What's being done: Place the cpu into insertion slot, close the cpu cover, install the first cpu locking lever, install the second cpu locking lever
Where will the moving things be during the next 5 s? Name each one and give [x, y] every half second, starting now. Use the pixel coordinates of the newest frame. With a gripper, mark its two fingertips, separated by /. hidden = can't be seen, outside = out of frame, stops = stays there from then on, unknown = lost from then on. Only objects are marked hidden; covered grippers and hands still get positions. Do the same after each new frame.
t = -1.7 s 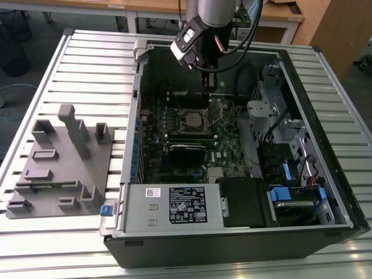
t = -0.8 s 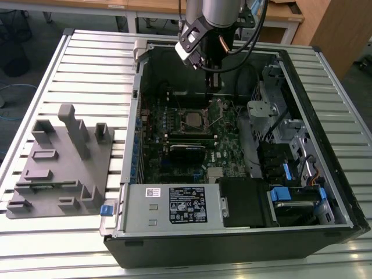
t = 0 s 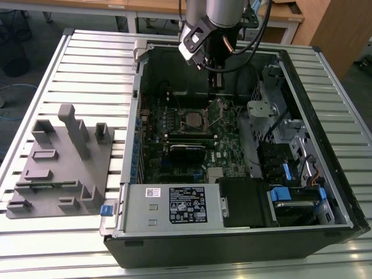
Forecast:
gripper: [204, 104]/[204, 104] [206, 104]/[206, 104] [207, 104]/[207, 104] [209, 104]/[209, 104] [211, 104]/[211, 104] [213, 104]/[213, 104] [215, 104]/[215, 104] [216, 104]/[216, 104] [218, 104]/[218, 104] [220, 104]/[220, 104] [222, 104]/[222, 104]

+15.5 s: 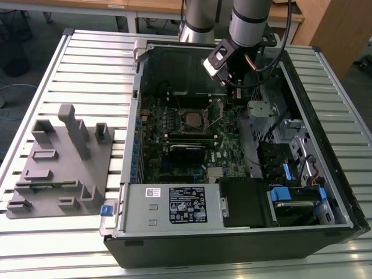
metal CPU cover: [214, 113] [213, 113] [211, 112] [207, 111] [204, 112] [202, 113] [200, 115] [197, 117] [195, 119] stops
gripper: [222, 111]/[222, 111] [220, 111]/[220, 111] [216, 111]/[216, 111] [210, 111]/[210, 111] [204, 111]/[204, 111] [203, 111]/[203, 111] [200, 111]/[200, 111] [199, 111]/[199, 111] [197, 111]/[197, 111] [191, 111]/[191, 111] [187, 111]/[187, 111]

